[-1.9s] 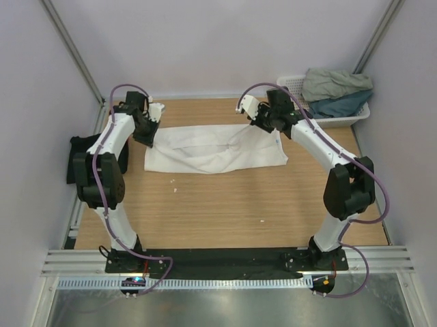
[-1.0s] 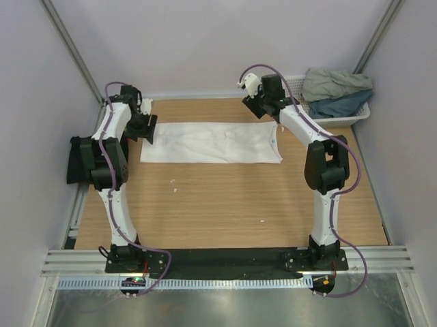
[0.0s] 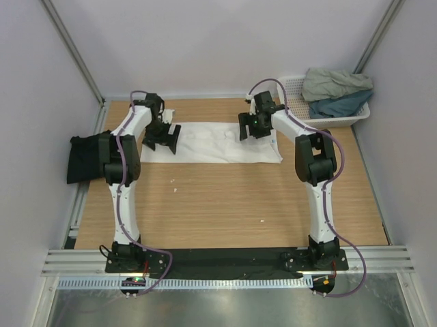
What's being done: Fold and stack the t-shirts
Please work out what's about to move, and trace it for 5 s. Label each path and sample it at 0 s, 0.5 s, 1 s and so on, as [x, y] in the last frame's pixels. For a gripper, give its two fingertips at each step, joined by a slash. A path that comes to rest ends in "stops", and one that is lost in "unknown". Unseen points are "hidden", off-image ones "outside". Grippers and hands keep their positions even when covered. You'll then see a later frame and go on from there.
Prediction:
robot's left gripper: [156, 150]/[175, 153] [161, 166]/[180, 172] [166, 175]/[184, 187] [155, 153]/[171, 169] [155, 163]/[168, 179] [158, 178]/[167, 189] [162, 187]/[164, 188] [176, 196]/[177, 197] [157, 180]/[166, 192] [151, 186]/[158, 195] [156, 195]/[157, 196]
robot's right gripper: [240, 140]/[255, 138] [233, 129]/[248, 127] [228, 121]/[242, 120] [238, 112]/[254, 112] [242, 124]/[258, 126] [242, 127]/[257, 130] [246, 128]/[261, 130] [250, 138]/[265, 139] stops

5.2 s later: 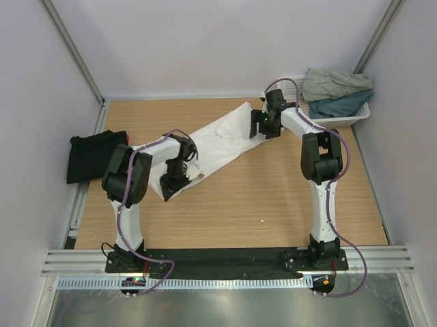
white t-shirt: [206, 148] [211, 154] [216, 158] [220, 160] [222, 160] stops
robot's left gripper: [166, 200]/[166, 201] [190, 209]/[190, 210] [213, 213]/[213, 214] [226, 217]/[226, 217] [239, 213]/[239, 214] [242, 186]/[245, 210] [201, 149]/[221, 159] [188, 200]/[203, 192] [192, 206]/[203, 198] [196, 207]/[201, 203] [198, 207]/[198, 207]
robot's right gripper: [251, 137]/[266, 138] [246, 125]/[260, 126] [240, 117]/[254, 119] [236, 114]/[249, 115] [234, 108]/[247, 109] [248, 87]/[263, 90] [258, 142]/[270, 150] [252, 183]/[260, 192] [244, 200]/[252, 208] [243, 205]/[246, 209] [248, 212]/[248, 212]

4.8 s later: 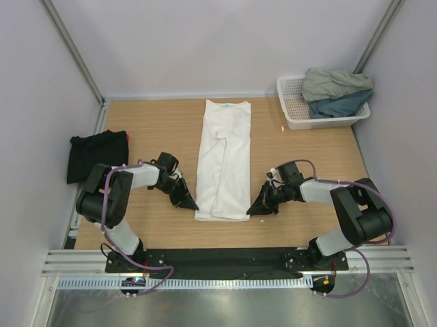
white t-shirt: [224, 161] [226, 159] [227, 140] [227, 134] stops
robot's left gripper: [198, 208]/[198, 208] [200, 197]/[200, 197] [209, 154]/[209, 154] [208, 134]/[209, 134] [197, 131]/[209, 125] [192, 172]/[202, 164] [207, 153]/[214, 145] [225, 154]/[230, 146] stops
robot's right gripper: [247, 213]/[248, 213] [253, 207]/[253, 207] [253, 153]/[253, 153] [248, 135]/[249, 136] [257, 128]/[264, 132] [254, 160]/[260, 164] [242, 154]/[247, 158] [247, 149]/[253, 152] [252, 164]/[258, 164] [251, 159]/[256, 160] [245, 158]/[250, 158]

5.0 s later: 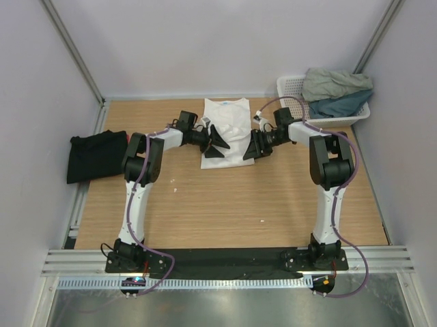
robot's left gripper: [225, 156]/[230, 148] [225, 156]/[230, 148] [225, 156]/[231, 148] [211, 144]/[217, 135] [194, 166]/[201, 155] [195, 170]/[202, 158] [202, 169]/[209, 158] [203, 171]/[209, 161] [204, 171]/[210, 163] [207, 170]/[211, 165] [209, 169]/[209, 169]
robot's right gripper: [243, 159]/[248, 159] [246, 167]/[248, 168] [247, 166]/[251, 169] [255, 169]/[260, 172] [253, 172]/[258, 175] [249, 174]/[254, 178] [248, 171]/[253, 175] [249, 175]/[254, 178] [249, 173]/[255, 177] [250, 173]/[255, 176] [254, 173]/[254, 173]

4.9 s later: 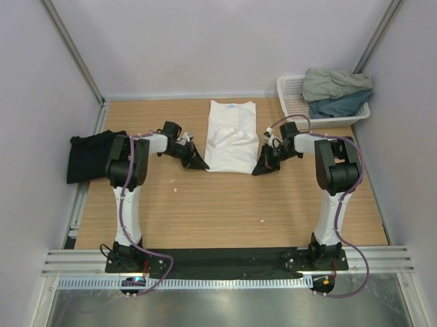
white t-shirt: [232, 138] [229, 142] [231, 148] [230, 152] [229, 149] [228, 141] [227, 136] stops
robot's left gripper: [209, 169]/[209, 169] [206, 172]/[207, 172] [209, 168]/[209, 167] [205, 165]/[205, 165] [206, 155]/[206, 155] [208, 122]/[210, 121] [194, 103]/[210, 100] [189, 134]/[201, 125] [194, 143]/[204, 131] [207, 143]/[214, 131] [211, 140]/[216, 131]
robot's right gripper: [254, 174]/[254, 174] [258, 171]/[258, 171] [261, 168]/[261, 168] [261, 161]/[261, 161] [259, 160]/[259, 160] [249, 129]/[249, 129] [251, 109]/[261, 109] [234, 120]/[242, 128] [220, 128]/[227, 135] [221, 138]/[229, 145] [221, 137]/[228, 145]

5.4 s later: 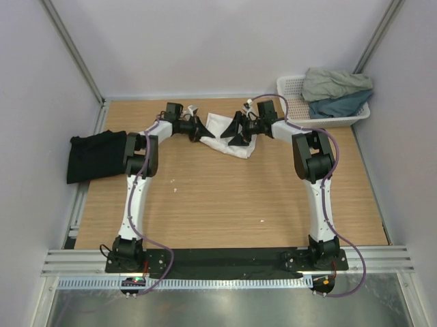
white t-shirt: [229, 136] [203, 141] [169, 147] [138, 142] [121, 140] [111, 146] [107, 151] [105, 156] [101, 159] stops
robot's left gripper: [215, 139]/[215, 138] [196, 132]/[197, 132] [156, 141]/[156, 141] [130, 129]/[131, 129] [109, 133]/[110, 133] [94, 137]/[94, 137] [82, 145]/[82, 145] [80, 157]/[81, 157] [78, 165]/[78, 165] [63, 110]/[92, 112] [101, 144]/[125, 148]
robot's right gripper: [221, 138]/[229, 144] [268, 106]/[278, 111] [270, 112]/[282, 116] [271, 117]/[283, 121] [271, 115]/[282, 119] [270, 114]/[282, 118] [270, 118]/[281, 123] [271, 116]/[283, 120] [271, 119]/[283, 123] stops

